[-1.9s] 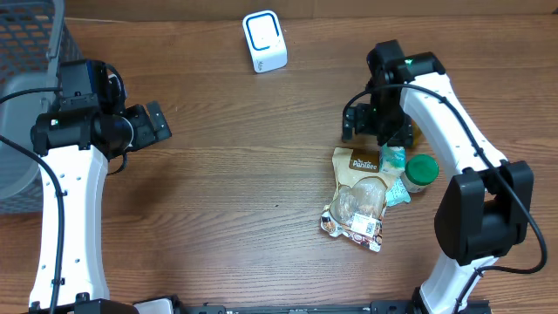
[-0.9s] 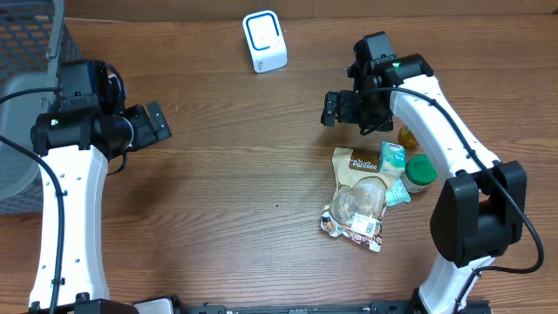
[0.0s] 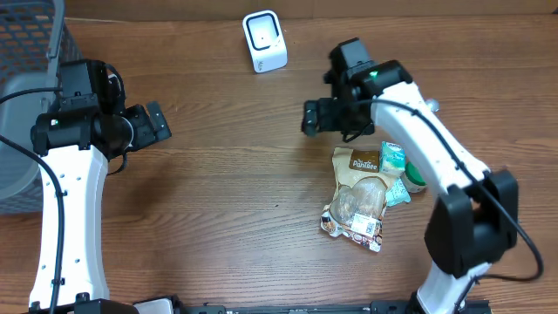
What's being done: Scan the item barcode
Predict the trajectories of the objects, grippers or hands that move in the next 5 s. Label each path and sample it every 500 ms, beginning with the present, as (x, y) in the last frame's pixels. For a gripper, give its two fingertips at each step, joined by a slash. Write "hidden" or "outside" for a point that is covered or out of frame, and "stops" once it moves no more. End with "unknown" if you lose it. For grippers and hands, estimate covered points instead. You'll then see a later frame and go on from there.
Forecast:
robot's right gripper: (304, 130)/(343, 128) (307, 119)/(353, 108) (435, 150)/(495, 141) (460, 199)/(523, 198) (473, 209)/(553, 191) (421, 181)/(486, 165) (391, 177)/(441, 163) (389, 180)/(436, 171) (397, 177)/(442, 173) stops

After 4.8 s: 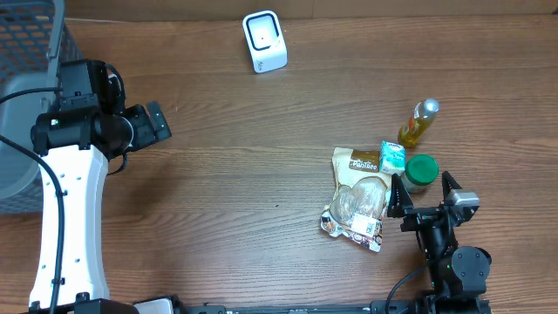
robot's left gripper: (121, 145)/(164, 125) (111, 141)/(157, 121) (67, 173)/(127, 153) (83, 191)/(139, 171) (120, 229)/(167, 211) (126, 209)/(171, 196) (83, 178)/(143, 179) (103, 173)/(156, 171) (124, 179)/(168, 171) (135, 187)/(181, 181) (136, 186)/(184, 182)

